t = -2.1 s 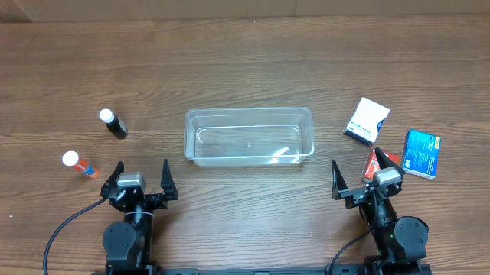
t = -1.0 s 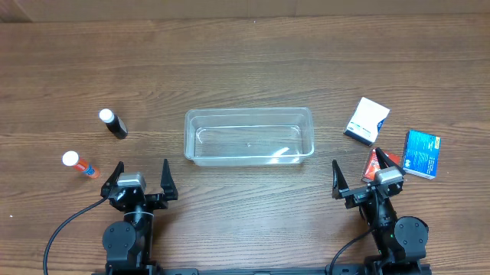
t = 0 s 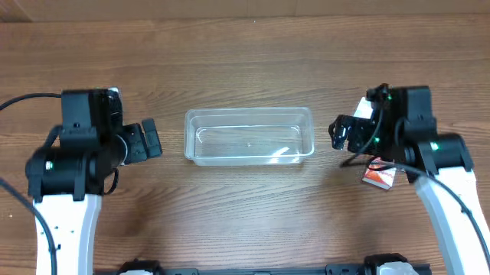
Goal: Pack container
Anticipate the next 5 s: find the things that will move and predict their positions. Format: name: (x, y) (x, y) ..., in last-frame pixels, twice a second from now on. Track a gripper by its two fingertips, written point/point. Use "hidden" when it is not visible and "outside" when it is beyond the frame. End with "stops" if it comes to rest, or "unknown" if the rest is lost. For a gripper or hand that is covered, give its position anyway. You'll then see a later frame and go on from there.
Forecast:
dark bottle with white cap: hidden (113, 124) (113, 124) (124, 114) (183, 122) (207, 128) (201, 128) stops
orange tube with white cap: hidden (80, 164) hidden hidden (80, 164) (80, 164) (80, 164) (80, 164) (80, 164) (95, 152) (130, 120)
robot's left gripper: (109, 146)/(154, 136) (67, 112)/(106, 92) (100, 130)/(123, 118) (108, 124)/(115, 120) (193, 109)/(203, 110) (204, 124)/(212, 124) (189, 115)/(211, 114) (62, 149)/(108, 120) (55, 174)/(86, 143) (76, 168)/(83, 161) (122, 128)/(132, 124)
robot's right gripper: (331, 131)/(368, 137) (345, 131)/(384, 140) stops

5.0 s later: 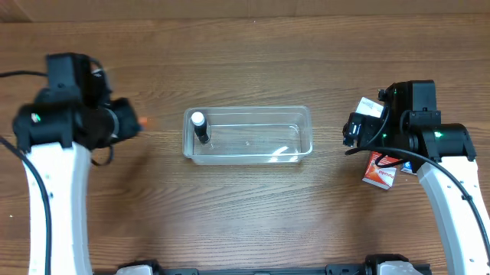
dark bottle with white cap: (200, 127) (200, 127) (200, 127) hidden (194, 127) (194, 127) (194, 127) (194, 127) (194, 127) (204, 127) (210, 127)
orange tube with white cap: (130, 120) (168, 133) (190, 141) (188, 139) (188, 139) (188, 139) (188, 139) (188, 139) (188, 139) (198, 139) (205, 139)
white box: (367, 121) (367, 121) (367, 121) (367, 121) (367, 121) (367, 121) (367, 121) (341, 107) (287, 131) (289, 134) (294, 132)
clear plastic container: (248, 135) (248, 135) (246, 136) (240, 137) (240, 137) (240, 137) (240, 137) (240, 137) (241, 137) (252, 134) (259, 133)
robot's left gripper: (122, 128)/(132, 124) (192, 145)/(201, 144) (189, 144)/(198, 143) (182, 125)/(210, 122) (132, 108)/(167, 97) (96, 110)/(131, 94) stops
robot's right gripper: (345, 131)/(383, 140) (343, 131)/(382, 140) (343, 131)/(382, 140) (343, 132)/(382, 140) (347, 130)/(386, 141) (357, 109)/(389, 125) (355, 119)/(377, 128) (330, 109)/(356, 112) (269, 142)/(295, 139) (284, 127)/(313, 126) (398, 87)/(438, 108)

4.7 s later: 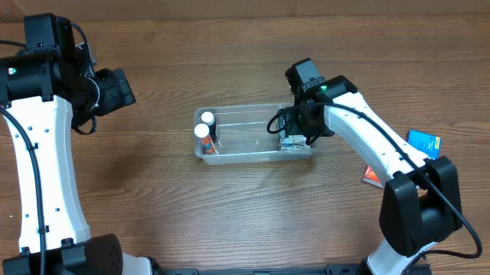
blue box: (421, 154) (421, 154) (420, 154) (416, 126) (319, 120) (299, 125) (296, 129) stops
red box: (381, 168) (381, 168) (381, 168) (379, 167) (379, 167) (379, 167) (379, 167) (378, 161) (378, 154) (300, 121) (265, 132)
robot's right gripper: (286, 131)/(315, 130) (433, 124)/(470, 148) (400, 146)/(433, 163) (405, 127)/(431, 141) (288, 109)/(317, 108) (278, 127)/(313, 126) (384, 106)/(424, 123) (358, 158)/(394, 168) (361, 161)/(383, 168) (275, 111)/(299, 109) (252, 138)/(273, 137)

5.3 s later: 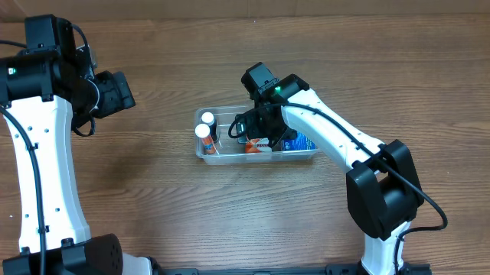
robot's left gripper: (95, 115)/(132, 100) (110, 102)/(154, 91) (99, 125)/(150, 118) (111, 193)/(155, 179) (112, 194)/(155, 178) (112, 194)/(155, 179) (112, 194)/(155, 179) (110, 197)/(152, 182) (130, 156)/(173, 159) (134, 159)/(176, 163) (134, 159)/(176, 163)
robot's right gripper: (244, 138)/(278, 135) (340, 61)/(382, 73) (364, 98)/(405, 108) (357, 166)/(396, 177) (351, 159)/(389, 164) (338, 159)/(378, 151) stops

